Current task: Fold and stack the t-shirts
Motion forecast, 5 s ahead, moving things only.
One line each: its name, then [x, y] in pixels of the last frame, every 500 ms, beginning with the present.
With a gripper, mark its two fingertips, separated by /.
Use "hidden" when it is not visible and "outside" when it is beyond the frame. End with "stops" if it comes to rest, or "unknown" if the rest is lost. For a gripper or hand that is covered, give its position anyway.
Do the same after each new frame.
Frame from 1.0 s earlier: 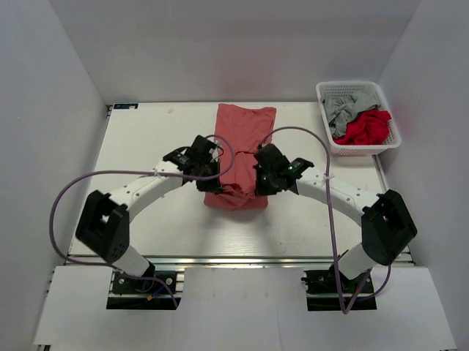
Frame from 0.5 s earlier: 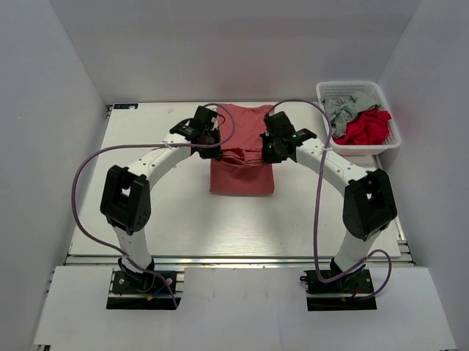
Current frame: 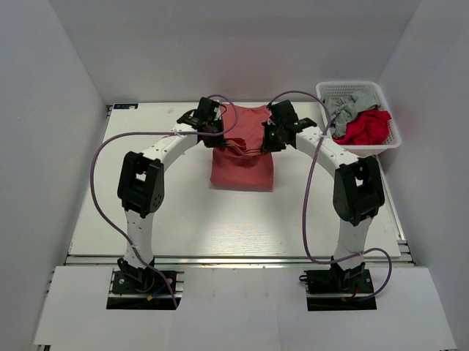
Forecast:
salmon pink t-shirt: [243, 148] [244, 146] [244, 146] [244, 146] [245, 147] [244, 158] [242, 157] [242, 154] [240, 149] stops
robot's left gripper: [224, 146]/[224, 146] [212, 130]/[232, 126] [205, 172]/[224, 169] [211, 181]/[220, 180] [217, 184]/[217, 184] [220, 181]/[220, 181] [213, 162]/[213, 162] [215, 139]/[215, 139] [208, 124]/[225, 116] [207, 126]/[225, 122] [207, 144]/[224, 142]
robot's right gripper: [263, 151]/[263, 151] [256, 130]/[275, 133] [263, 171]/[282, 174] [262, 180]/[275, 184] [267, 186]/[267, 186] [274, 179]/[274, 179] [269, 160]/[269, 160] [270, 142]/[270, 142] [264, 118]/[273, 126] [268, 118]/[280, 123] [275, 136]/[290, 140]

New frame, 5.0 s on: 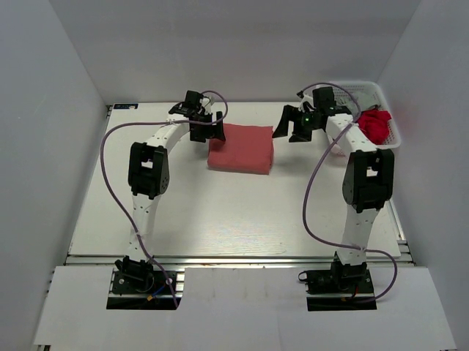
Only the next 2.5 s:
salmon pink t-shirt: [241, 148] [240, 149] [211, 142] [161, 128] [138, 125] [134, 125]
robot's left gripper: [207, 141]/[225, 140] [220, 150]/[221, 150] [188, 132]/[188, 132] [137, 117]/[137, 117] [105, 115]/[116, 116] [104, 106]/[125, 104]
robot's right gripper: [273, 136]/[289, 140] [281, 137]/[298, 139] [282, 135]/[300, 137] [286, 118]/[305, 120] [288, 114]/[308, 118] [289, 112]/[309, 116]

